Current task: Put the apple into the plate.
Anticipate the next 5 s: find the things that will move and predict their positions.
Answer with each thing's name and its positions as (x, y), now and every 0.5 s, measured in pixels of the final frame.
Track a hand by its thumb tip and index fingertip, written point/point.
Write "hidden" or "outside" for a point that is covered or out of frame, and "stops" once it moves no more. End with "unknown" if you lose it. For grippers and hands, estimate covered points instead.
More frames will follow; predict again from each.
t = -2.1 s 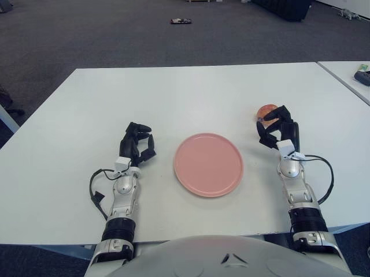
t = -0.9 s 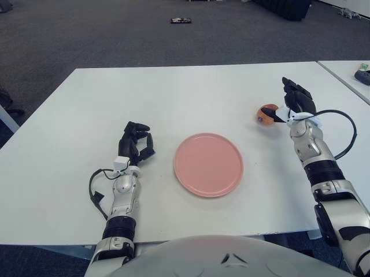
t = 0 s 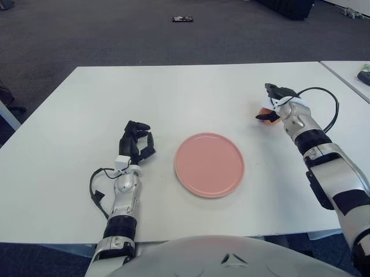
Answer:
red-yellow apple: (268, 115) (268, 115) (268, 115) (269, 115) (272, 117) (279, 122) (288, 126) (292, 130) (293, 134) (291, 137) (282, 141)
right robot hand: (256, 117)/(265, 84) (255, 128)/(259, 98) (255, 129)/(259, 101) (255, 126)/(260, 103) (257, 124)/(264, 108) (261, 125)/(268, 116) (268, 126)/(274, 120) (270, 119)/(276, 113) (268, 105)/(274, 100) (266, 92)/(272, 88) (263, 87)/(270, 82)

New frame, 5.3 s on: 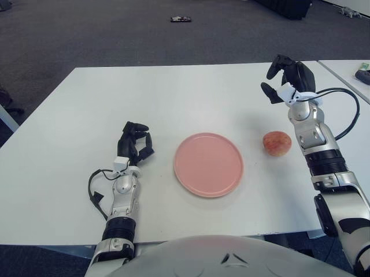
red-yellow apple: (277, 144) (266, 143) (258, 150) (250, 143) (243, 137) (243, 137) (247, 143) (252, 144) (249, 132) (247, 120) (248, 120)
right robot hand: (262, 84)/(268, 78) (276, 106)/(283, 81) (279, 125)/(296, 83) (271, 137)/(287, 90) (261, 145)/(276, 95) (251, 168)/(256, 118) (247, 156)/(249, 109) (242, 150)/(245, 111) (243, 148)/(242, 108) (243, 147)/(239, 106) (246, 147)/(240, 107)

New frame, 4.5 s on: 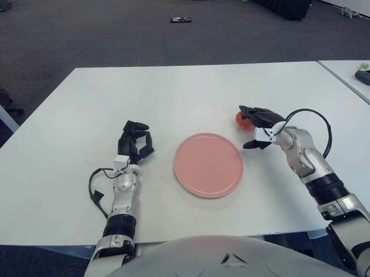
red-yellow apple: (247, 120) (248, 120) (249, 121) (250, 121) (254, 117) (256, 114) (255, 115) (253, 117) (251, 119) (248, 118) (247, 118)
right robot hand: (243, 147)/(239, 106) (246, 147)/(240, 107) (249, 147)/(240, 108) (251, 147)/(240, 109) (255, 136)/(250, 105) (256, 128)/(254, 103) (255, 128)/(253, 104) (253, 129)/(251, 106) (250, 130)/(248, 107) (249, 130)/(244, 107) (248, 129)/(243, 107)

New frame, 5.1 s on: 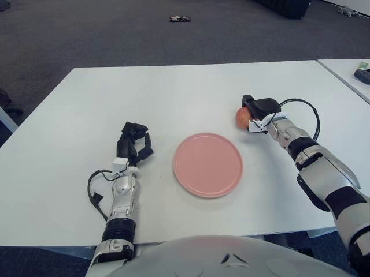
red-yellow apple: (246, 118) (240, 114) (233, 115) (225, 121) (217, 135) (217, 161) (219, 171) stops
right robot hand: (247, 129)/(243, 107) (242, 125)/(238, 103) (236, 126)/(231, 103) (231, 134)/(223, 109) (226, 149)/(213, 122) (230, 173)/(209, 149) (232, 182)/(209, 160) (230, 183)/(201, 157) (227, 178)/(195, 144) (225, 166)/(192, 122) (225, 138)/(207, 87)

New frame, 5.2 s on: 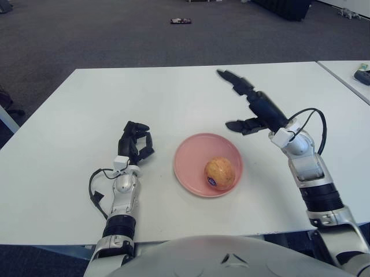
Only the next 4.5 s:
right robot hand: (226, 124)/(217, 70) (247, 112)/(247, 83) (258, 112)/(259, 96) (254, 118)/(260, 112) (251, 127)/(256, 123) (252, 132)/(256, 129) (255, 132)/(257, 130) (256, 132)/(258, 130) stops

